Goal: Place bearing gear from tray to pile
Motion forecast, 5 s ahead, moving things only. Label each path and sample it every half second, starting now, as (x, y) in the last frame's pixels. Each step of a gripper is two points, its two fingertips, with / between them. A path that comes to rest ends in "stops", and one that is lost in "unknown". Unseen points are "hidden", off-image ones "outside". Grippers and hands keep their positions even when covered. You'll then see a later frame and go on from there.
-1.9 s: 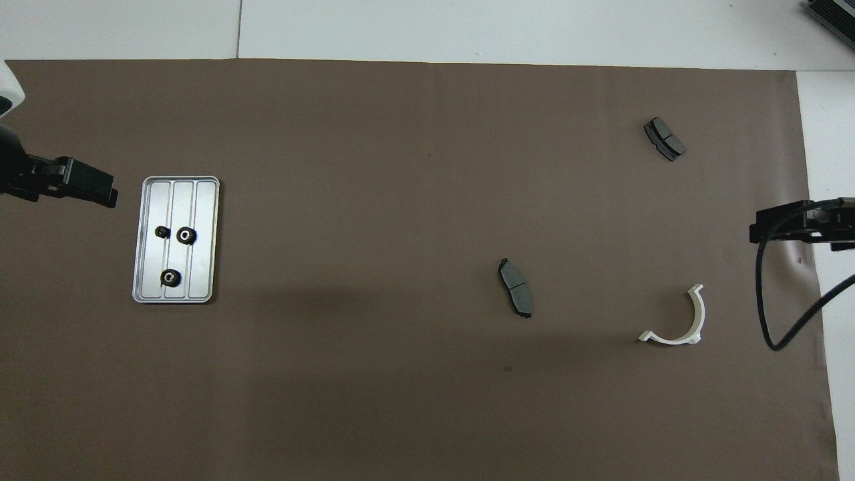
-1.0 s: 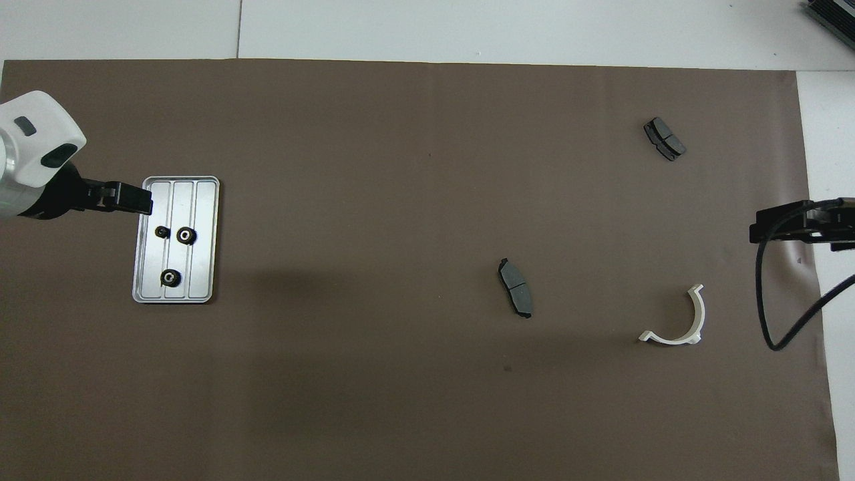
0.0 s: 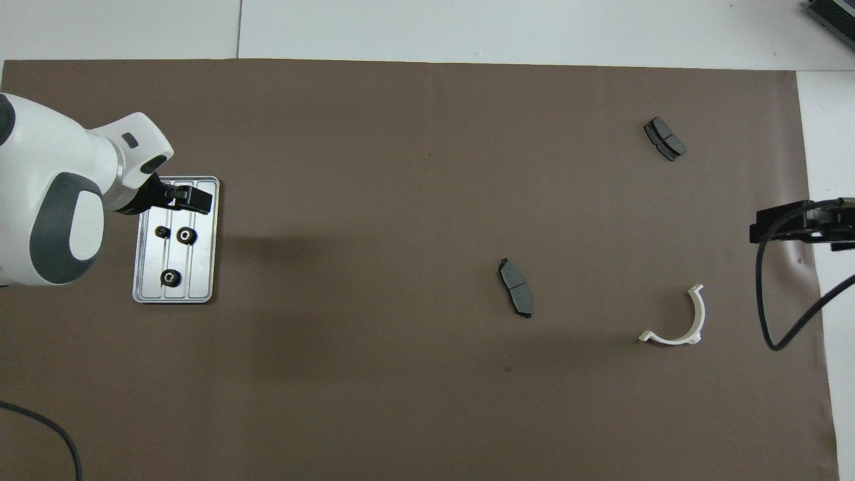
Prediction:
black bearing gear: (187, 237) (187, 237) (187, 237) (187, 237) (187, 237) (187, 237) (184, 218) (240, 198) hidden (426, 269) (426, 269)
robot's left gripper: (201, 204)/(147, 199) (205, 203)/(153, 200) (199, 207)/(151, 206) (194, 218)/(158, 220) (199, 226)/(167, 231) (195, 228)/(175, 231) (190, 214)/(172, 217) (299, 201)/(281, 206) (422, 245)/(404, 251) (443, 249)/(406, 261) (319, 173)/(272, 200)

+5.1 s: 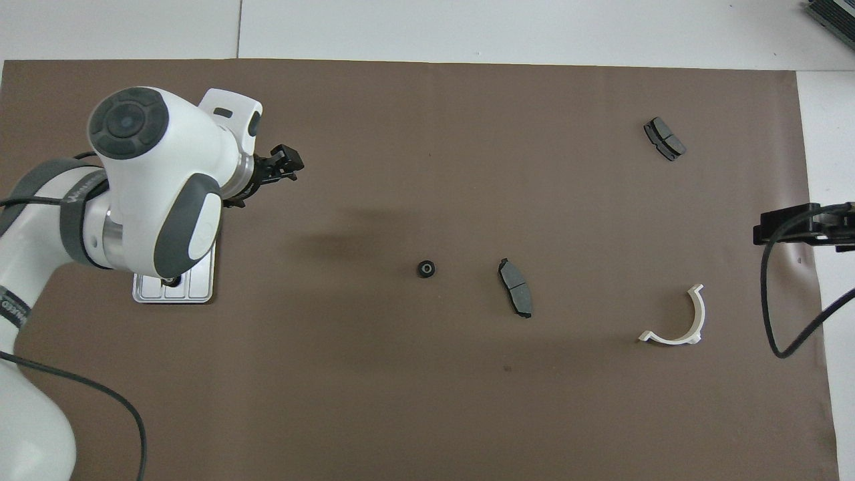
black bearing gear: (171, 278) (171, 278) (171, 278) (171, 278) (171, 278) (171, 278) (176, 256) (239, 229) hidden hidden (423, 271)
robot's left gripper: (288, 171)/(241, 197) (214, 233)/(162, 243) (182, 262)/(134, 270) (181, 266)/(138, 273) (182, 269)/(151, 274) (178, 269)/(160, 271) (176, 251)/(158, 254) (237, 207)/(219, 212) (378, 245)/(360, 249) (433, 261)/(414, 264) (412, 228)/(367, 241)
robot's right gripper: (840, 241)/(762, 234) (680, 231)/(613, 236) (505, 238)/(452, 239) (452, 259)/(405, 262) (457, 263)/(411, 266) (450, 272)/(413, 276) (438, 271)/(422, 273) (461, 252)/(443, 253) (611, 202)/(592, 204) (679, 197)/(662, 198) (673, 206)/(657, 206)

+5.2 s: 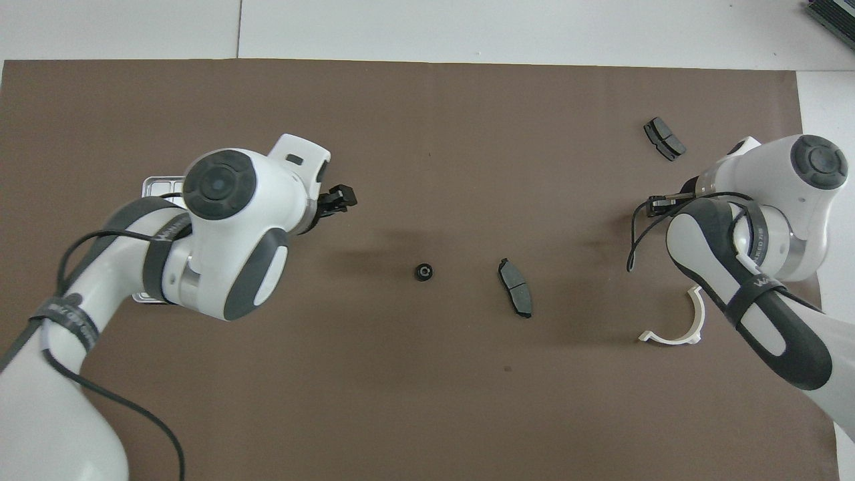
black bearing gear: (423, 271) (423, 271) (423, 271) (423, 271) hidden hidden hidden hidden hidden (624, 249) (623, 250)
small black bearing gear: hidden (162, 232) (162, 232) (162, 232) (162, 232) (166, 227) (211, 214) (330, 219) hidden hidden hidden
robot's left gripper: (341, 202)/(294, 222) (203, 198)/(155, 219) (177, 211)/(131, 230) (179, 225)/(147, 238) (166, 229)/(154, 234) (167, 227)/(157, 232) (213, 199)/(202, 204) (336, 215)/(325, 220) (414, 251)/(402, 253) (432, 244)/(420, 245) (453, 239)/(406, 245)
robot's right gripper: (672, 208)/(653, 209) (668, 191)/(620, 194) (538, 224)/(487, 227) (458, 262)/(410, 266) (449, 268)/(404, 274) (439, 268)/(420, 270) (443, 260)/(425, 262) (571, 208)/(551, 208) (639, 224)/(621, 225) (636, 243)/(618, 244) (651, 238)/(607, 241)

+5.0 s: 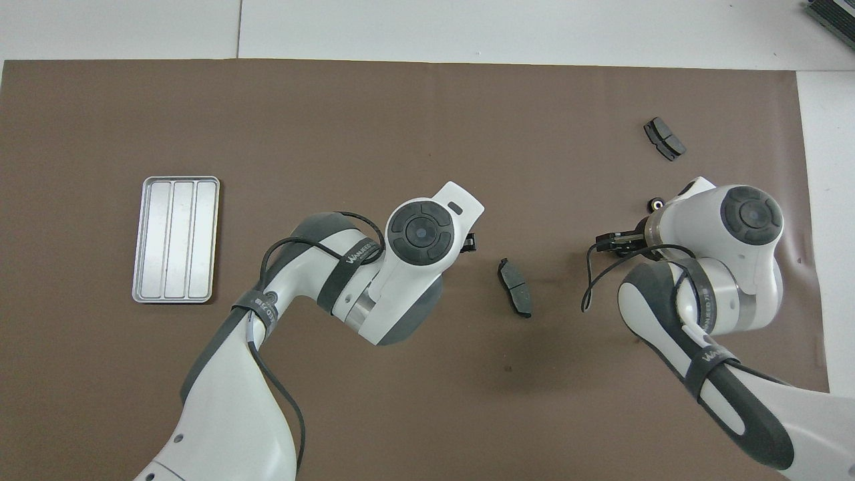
small black bearing gear: hidden (422, 251) (422, 251) (422, 251) hidden hidden hidden hidden hidden hidden (615, 191)
robot's left gripper: (455, 243)/(411, 248) (294, 193)/(235, 201) (101, 207)/(34, 208) (72, 218)/outside (82, 221)/(8, 221) (93, 220)/(21, 218) (112, 213)/(39, 209) stops
robot's right gripper: (648, 241)/(607, 243) (638, 206)/(587, 208) (531, 197)/(478, 194) (456, 225)/(409, 225) (453, 246)/(413, 247) (443, 256)/(411, 257) (431, 255)/(420, 255) (439, 237)/(428, 236) (571, 184)/(560, 184) (646, 181)/(636, 180) (626, 192)/(614, 191)

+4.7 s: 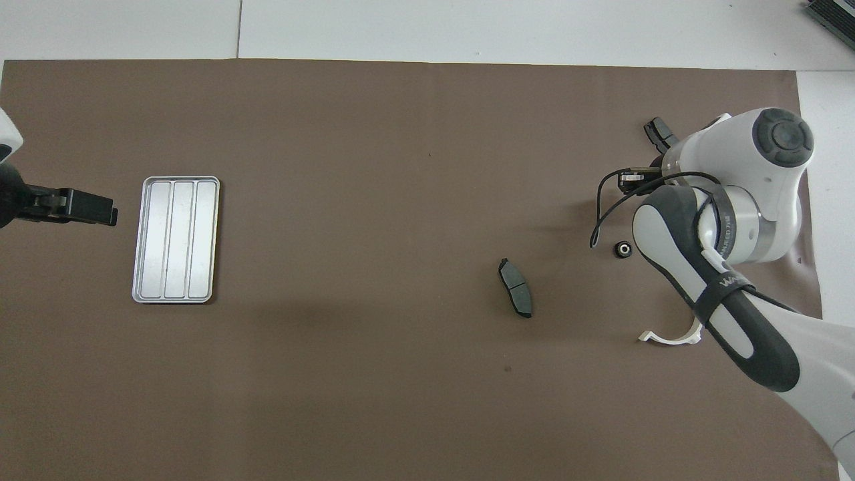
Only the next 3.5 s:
robot's right gripper: (639, 187)/(629, 187) (632, 192)/(610, 189) (668, 173)/(619, 170) (731, 180)/(670, 176) (832, 209)/(756, 199) (840, 219)/(763, 210) (849, 227)/(774, 215) (831, 238)/(756, 228)

